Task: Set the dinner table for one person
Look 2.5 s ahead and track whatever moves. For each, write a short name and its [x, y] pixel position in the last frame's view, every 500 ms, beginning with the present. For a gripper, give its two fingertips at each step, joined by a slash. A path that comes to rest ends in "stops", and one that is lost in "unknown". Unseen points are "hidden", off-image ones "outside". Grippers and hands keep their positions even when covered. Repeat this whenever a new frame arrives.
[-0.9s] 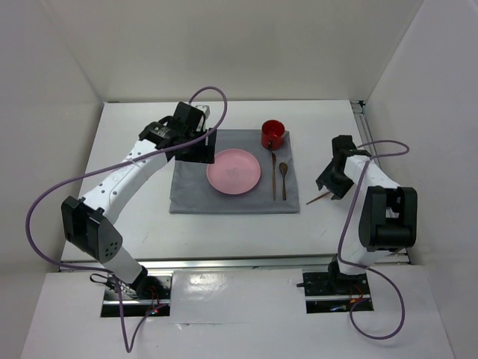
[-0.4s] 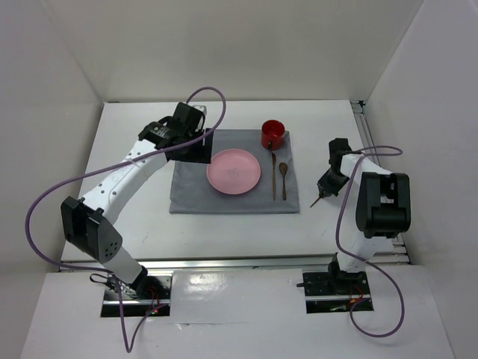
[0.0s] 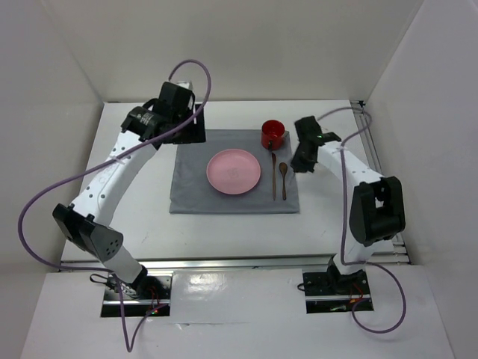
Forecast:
brown wooden fork: [302, 156] [210, 153] [196, 169] stops
robot's left gripper: [180, 138]/[202, 137] [162, 130]/[184, 123] [156, 136]/[178, 129] [155, 136]/[177, 128] [152, 131]/[175, 123] [156, 137]/[180, 130]
robot's right gripper: [296, 170]/[296, 170] [200, 160]/[200, 160] [194, 177]/[194, 177] [189, 178]/[198, 179] [195, 140]/[219, 144] [321, 153]/[342, 168]

